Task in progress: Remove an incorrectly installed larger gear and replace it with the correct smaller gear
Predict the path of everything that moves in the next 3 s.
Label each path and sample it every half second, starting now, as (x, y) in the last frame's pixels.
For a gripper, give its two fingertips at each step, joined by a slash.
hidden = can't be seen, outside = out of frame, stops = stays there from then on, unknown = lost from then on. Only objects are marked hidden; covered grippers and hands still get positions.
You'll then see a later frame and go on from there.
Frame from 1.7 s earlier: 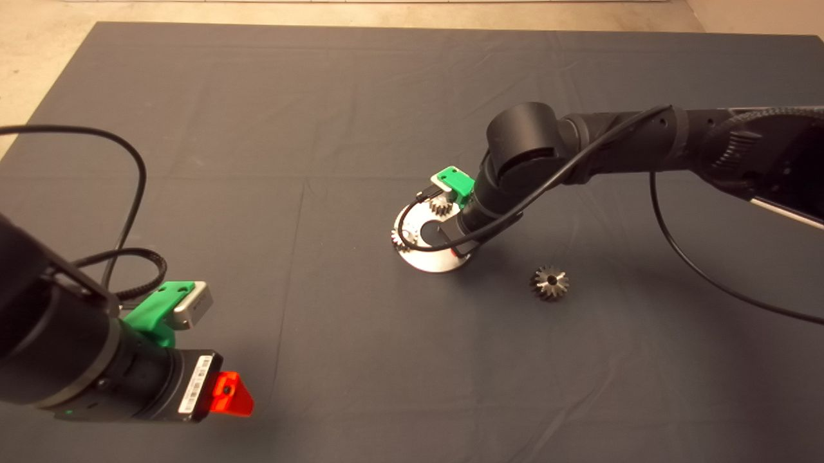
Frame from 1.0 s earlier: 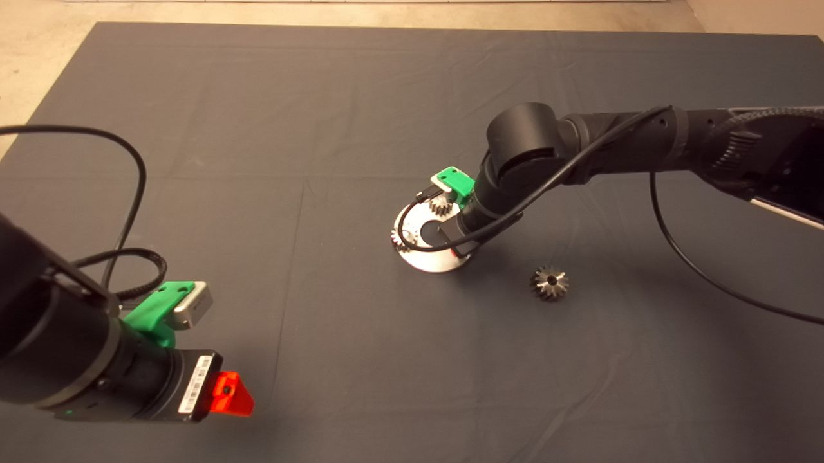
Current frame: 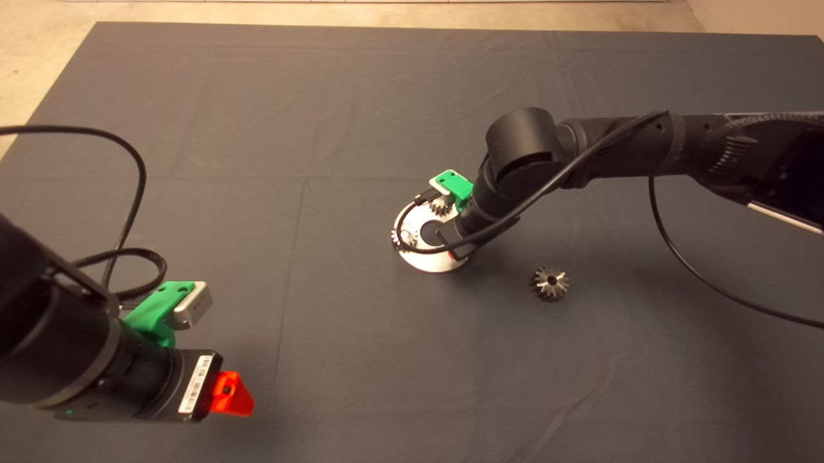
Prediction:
robot's right gripper: (453, 255)/(471, 244) (454, 255)/(471, 244) (453, 255)/(471, 244) (452, 256)/(473, 243) (454, 239)/(480, 222) (542, 253)/(581, 231) (623, 329)/(682, 314)

